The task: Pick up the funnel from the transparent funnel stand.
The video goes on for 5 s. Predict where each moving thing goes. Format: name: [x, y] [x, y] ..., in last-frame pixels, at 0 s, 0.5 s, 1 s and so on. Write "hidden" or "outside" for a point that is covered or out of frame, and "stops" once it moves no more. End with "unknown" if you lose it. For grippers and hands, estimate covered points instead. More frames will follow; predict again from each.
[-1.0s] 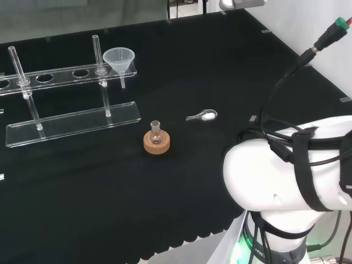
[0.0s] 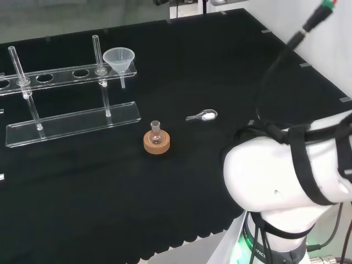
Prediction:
translucent plastic funnel: [119, 62] [119, 62] [119, 62] [119, 62] [119, 62] [119, 62] [119, 62] [119, 62] [119, 62] [118, 59] [117, 51]
robot's hand: outside outside outside [114, 8] [109, 20] [104, 41] [102, 51] [110, 56] [115, 61] [117, 61] [117, 52]

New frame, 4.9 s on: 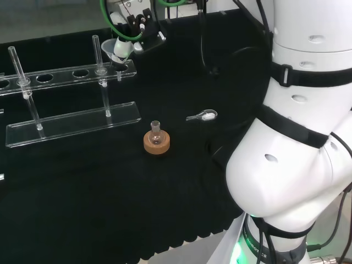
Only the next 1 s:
translucent plastic funnel: [117, 53] [117, 40] [116, 26]
robot's hand: [117, 55] [118, 39] [118, 28]

